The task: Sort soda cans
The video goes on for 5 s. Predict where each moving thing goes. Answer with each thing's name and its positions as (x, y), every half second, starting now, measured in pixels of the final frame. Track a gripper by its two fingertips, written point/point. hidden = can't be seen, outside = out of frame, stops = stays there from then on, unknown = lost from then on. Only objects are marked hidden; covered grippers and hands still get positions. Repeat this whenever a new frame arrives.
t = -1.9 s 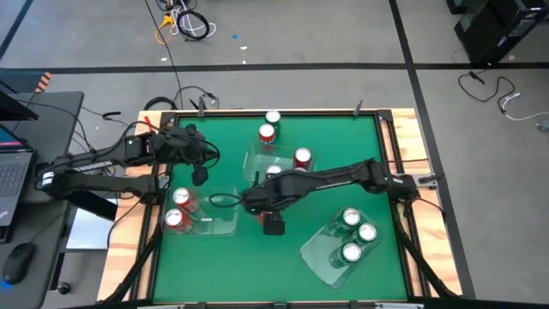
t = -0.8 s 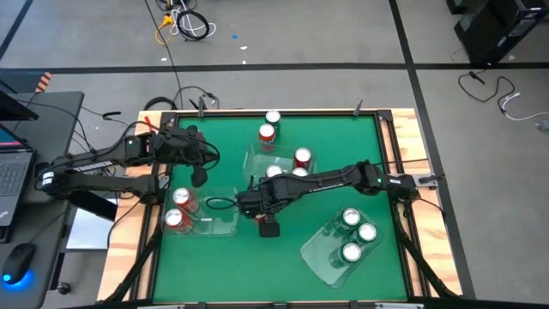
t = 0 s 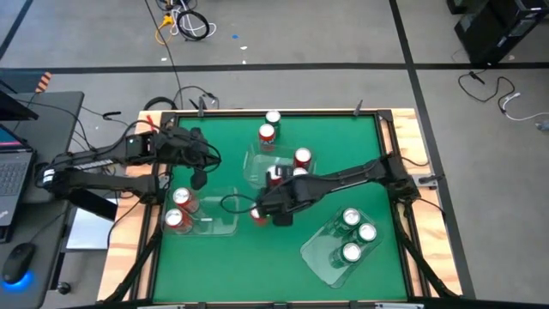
robot's left gripper: (221, 161)/(221, 161) (233, 173)/(233, 173) (239, 194)/(238, 200) (250, 199)/(246, 219) (259, 199)/(257, 218) (259, 202)/(255, 220) (259, 201)/(256, 219) (261, 207)/(258, 224) stops
robot's right gripper: (275, 193)/(275, 192) (280, 184)/(280, 184) (291, 185)/(291, 185) (291, 187)/(291, 187) (293, 194)/(293, 194) stops

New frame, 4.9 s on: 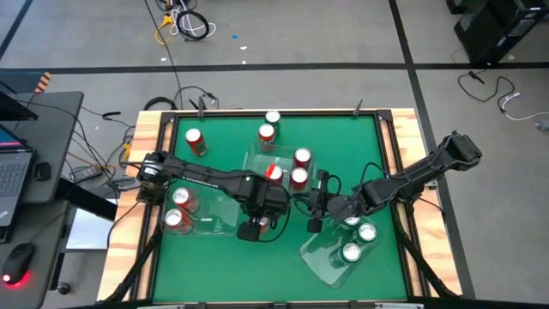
orange soda can: (261, 221) (261, 221) (260, 221) (259, 214) (254, 205) (240, 189) (223, 186) (211, 193) (208, 200) stops
robot's left gripper: (260, 209)/(255, 227) (260, 210)/(255, 229) (261, 212)/(256, 226) (256, 206)/(251, 219) (257, 193)/(254, 207) (240, 173)/(241, 187) (213, 175)/(215, 189) (201, 185)/(204, 198) (199, 190)/(201, 203) stops

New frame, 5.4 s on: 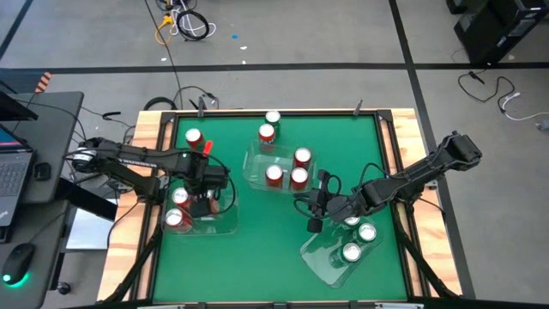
robot's left gripper: (202, 188)/(204, 204) (201, 191)/(203, 207) (201, 184)/(204, 201) (207, 160)/(212, 174) (238, 133)/(243, 147) (243, 134)/(244, 139) (247, 131)/(247, 131) (235, 135)/(235, 135) stops
robot's right gripper: (294, 197)/(294, 197) (294, 197)/(294, 197) (294, 197)/(294, 197) (294, 194)/(294, 194) (288, 165)/(289, 164) (286, 130)/(291, 123) (267, 120)/(275, 111) (261, 119)/(275, 107) (266, 119)/(281, 108) (266, 120)/(279, 112) (270, 117)/(279, 111)

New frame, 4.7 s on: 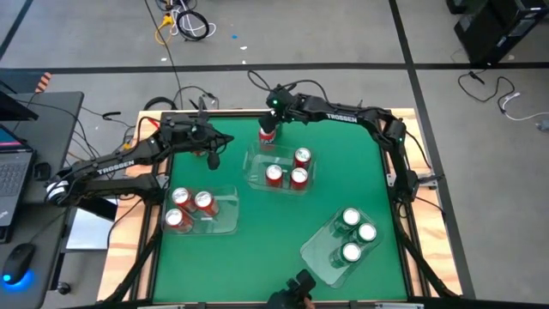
green soda can: (273, 123) (282, 121) (303, 129) (318, 145) hidden hidden hidden hidden hidden hidden hidden
robot's right gripper: (268, 118)/(277, 112) (273, 115)/(283, 108) (295, 114)/(305, 106) (314, 168)/(322, 157) (319, 226)/(328, 214) (320, 233)/(330, 222) (322, 231)/(333, 221) (323, 230)/(335, 218) (323, 233)/(337, 216) (321, 236)/(333, 214) (328, 240)/(336, 217)

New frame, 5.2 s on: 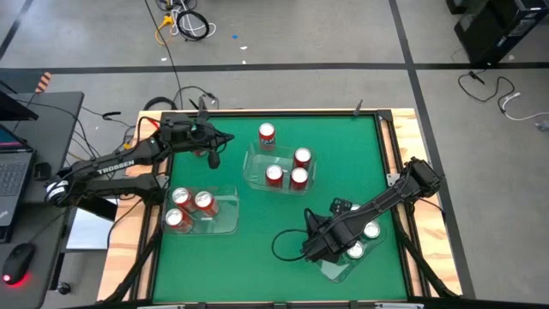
robot's left gripper: (234, 136)/(234, 136) (235, 136)/(235, 136) (235, 135)/(235, 135) (235, 135)/(235, 135) (235, 135)/(235, 135) (226, 134)/(226, 134) (211, 134)/(212, 137) (196, 139)/(203, 153) (192, 132)/(199, 147) (188, 129)/(197, 140) (188, 130)/(198, 140)
robot's right gripper: (329, 241)/(336, 217) (334, 237)/(338, 213) (331, 236)/(336, 212) (326, 229)/(331, 206) (327, 207)/(329, 192) (318, 181)/(318, 181) (297, 156)/(297, 156) stops

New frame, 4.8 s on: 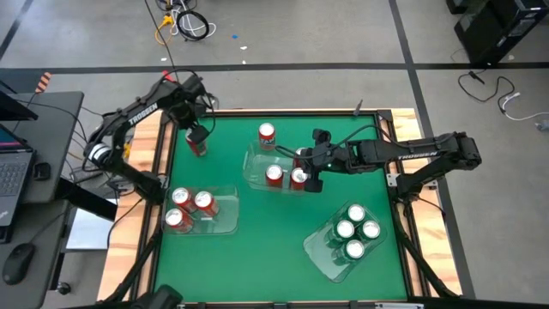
orange soda can: (196, 142) (196, 142) (196, 142) (196, 142) (196, 142) (200, 137) (205, 140) (208, 144) stops
robot's left gripper: (187, 129)/(198, 139) (189, 131)/(199, 141) (190, 130)/(201, 139) (189, 132)/(199, 142) (190, 134)/(200, 143) (193, 127)/(202, 136) (199, 129)/(206, 138) (202, 134)/(210, 144) stops

